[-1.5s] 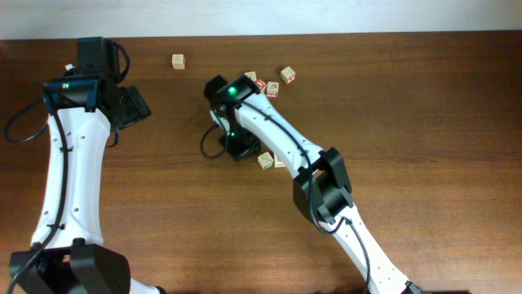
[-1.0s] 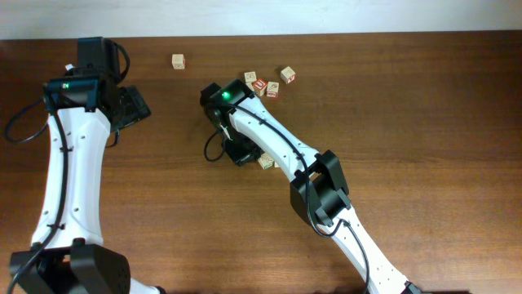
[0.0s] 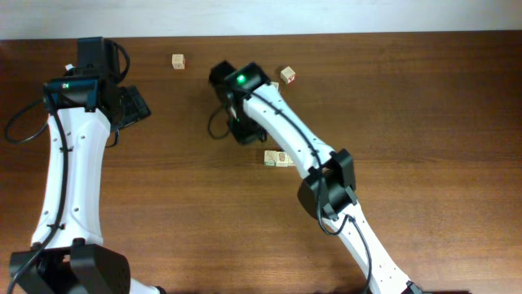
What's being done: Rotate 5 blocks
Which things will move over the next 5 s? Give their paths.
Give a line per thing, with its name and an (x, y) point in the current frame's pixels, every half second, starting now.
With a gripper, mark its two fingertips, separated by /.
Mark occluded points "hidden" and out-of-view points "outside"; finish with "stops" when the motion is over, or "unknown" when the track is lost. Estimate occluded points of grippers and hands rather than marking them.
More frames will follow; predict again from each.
wooden block with red letter: (287, 75) hidden hidden hidden (297, 103) (239, 145) (250, 159) stops
robot's right gripper: (253, 137)/(256, 135) (246, 78)/(267, 74) (275, 62)/(296, 63) (285, 70)/(296, 69) (292, 96)/(299, 95) (232, 139)/(239, 137) (243, 145)/(256, 142) (241, 149)/(243, 148) (233, 155)/(233, 155) (240, 161)/(240, 160) (246, 159)/(247, 159)

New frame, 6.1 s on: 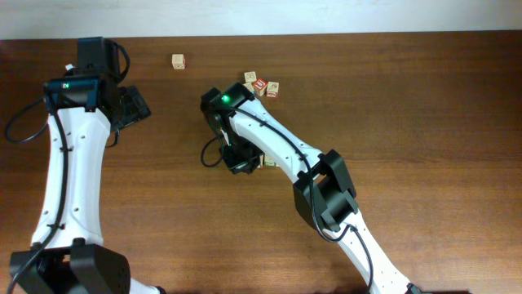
robot's left gripper: (92, 132)/(134, 112) (92, 132)/(134, 112) (92, 132)/(134, 112) (92, 132)/(134, 112) (92, 132)/(134, 112) (92, 132)/(134, 112) (92, 132)/(134, 112) (92, 132)/(134, 112) (92, 132)/(134, 112) (95, 129)/(136, 108) (135, 124)/(159, 109)
robot's right gripper: (249, 173)/(249, 173) (254, 168)/(254, 168) (254, 165)/(254, 165) (239, 157)/(240, 157) (244, 161)/(245, 161) (248, 162)/(248, 162) (251, 156)/(251, 156) (247, 145)/(247, 145) (282, 64)/(288, 63) (376, 128)/(382, 129) (357, 150)/(362, 152)

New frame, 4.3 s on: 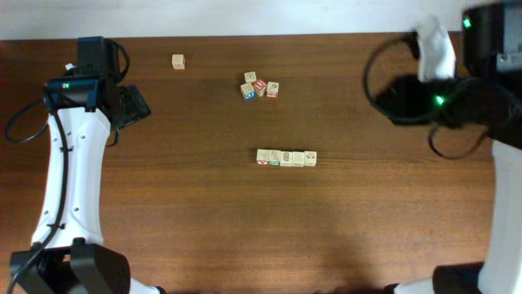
robot's left gripper: (92, 131)/(133, 110) (116, 129)/(155, 107) (197, 122)/(197, 122) (228, 132)/(228, 132) (235, 138)/(235, 138) (245, 143)/(245, 143) (248, 148)/(248, 148) stops
robot's right gripper: (375, 104)/(382, 104) (360, 154)/(365, 155) (355, 147)/(360, 149) (338, 153)/(342, 154) (339, 154)/(343, 155) (329, 152)/(332, 153) (326, 146)/(329, 146) (310, 140)/(310, 140) (313, 145)/(313, 145) stops

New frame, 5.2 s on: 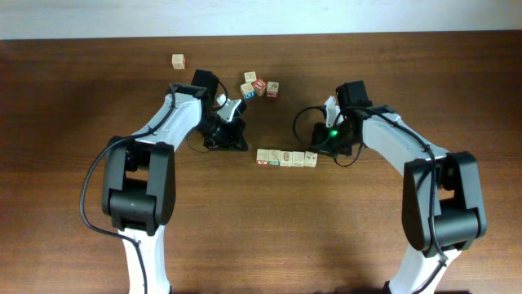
wooden block with red letter: (263, 157) (263, 157) (263, 157) (263, 157) (262, 157) (256, 155) (250, 154) (244, 153) stops
wooden block with green letter: (275, 158) (275, 158) (275, 158) (275, 158) (274, 158) (268, 157) (262, 156) (256, 154) stops
wooden block with blue 5: (286, 158) (286, 158) (286, 158) (286, 158) (285, 158) (280, 158) (273, 157) (268, 156) stops
pale wooden block: (298, 159) (298, 159) (298, 159) (298, 159) (297, 159) (291, 159) (285, 158) (279, 157) stops
wooden picture block with blue side: (311, 159) (311, 159) (311, 159) (311, 159) (310, 159) (303, 160) (297, 159) (291, 158) stops
robot's left gripper: (247, 148)/(247, 148) (247, 148)/(247, 148) (247, 148)/(247, 148) (253, 152)/(253, 152) (255, 152)/(255, 152) (251, 152)/(251, 152) (227, 146)/(227, 146) (223, 146)/(223, 146) (234, 148)/(234, 148) stops
robot's right gripper: (310, 149)/(310, 149) (308, 149)/(308, 149) (311, 134)/(313, 134) (328, 157)/(328, 157) (319, 161)/(319, 161) (311, 162)/(311, 162) (299, 159)/(299, 159) (308, 157)/(308, 157) stops

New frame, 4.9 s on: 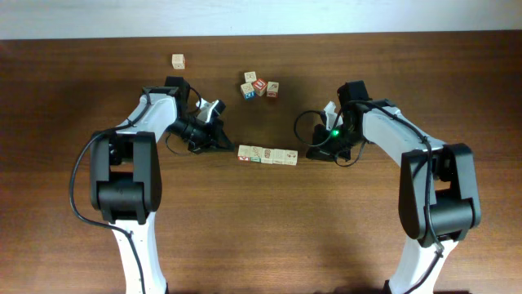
wooden block with red letter: (245, 153) (248, 154) (248, 154) (248, 154) (246, 153) (244, 152) (240, 152) (237, 151) (231, 150) stops
wooden block with green letter: (256, 154) (260, 155) (260, 155) (259, 155) (258, 155) (256, 153) (252, 152) (249, 151) (242, 148) (238, 146) (237, 146)
wooden block with blue 5: (268, 156) (272, 157) (272, 157) (271, 156) (270, 155) (267, 154) (264, 153) (260, 152) (253, 146) (249, 144) (247, 143)
pale wooden block: (279, 157) (284, 158) (284, 158) (283, 157) (282, 156) (279, 154) (275, 153) (272, 151) (264, 144) (259, 141) (258, 140)
wooden picture block with blue side: (291, 158) (295, 158) (295, 158) (295, 158) (293, 157) (291, 154) (287, 153) (283, 151) (275, 141) (270, 138) (268, 137)
robot's left gripper: (233, 148)/(233, 148) (241, 152)/(241, 152) (241, 152)/(241, 152) (241, 152)/(241, 152) (240, 152)/(240, 152) (238, 152)/(238, 152) (234, 151)/(234, 151) (232, 152)/(232, 152) (228, 152)/(228, 152) (225, 152)/(225, 152) (223, 152)/(223, 152)
robot's right gripper: (308, 156)/(308, 156) (308, 156)/(308, 156) (304, 163)/(304, 163) (303, 161)/(303, 161) (301, 159)/(301, 159) (299, 157)/(299, 158) (294, 153)/(294, 153) (290, 153)/(291, 154) (282, 145)/(282, 145) (277, 141)/(277, 141) (271, 137)/(271, 137)

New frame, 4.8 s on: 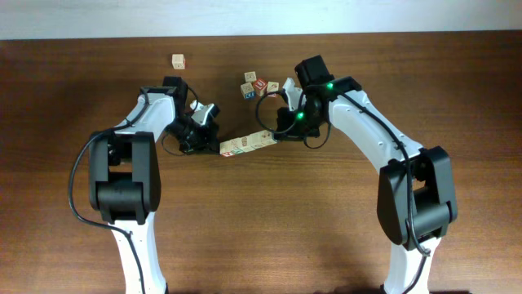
wooden block with red letter: (226, 149) (233, 153) (240, 156) (245, 152) stops
wooden block with green letter: (237, 146) hidden hidden (257, 148) stops
wooden block with blue 5: (247, 143) hidden hidden (259, 181) stops
pale wooden block: (258, 140) hidden hidden (285, 151) (285, 151) (285, 151) (285, 151) (285, 151) (287, 152) (285, 150) (275, 147)
wooden picture block with blue side: (268, 137) hidden hidden (318, 143) stops
robot's left gripper: (224, 152)/(224, 152) (221, 152)/(221, 152) (238, 155)/(238, 155) (236, 154)/(236, 154) (212, 116)/(212, 116) (192, 85)/(192, 85) (179, 75)/(187, 75) (156, 66)/(200, 66) stops
robot's right gripper: (274, 138)/(274, 138) (267, 135)/(267, 135) (234, 153)/(234, 153) (247, 148)/(247, 148) (261, 142)/(277, 142) (268, 141)/(289, 139) (277, 118)/(303, 115) (271, 136)/(294, 132) (278, 145)/(293, 141) (283, 151)/(291, 149) (270, 143)/(278, 142)

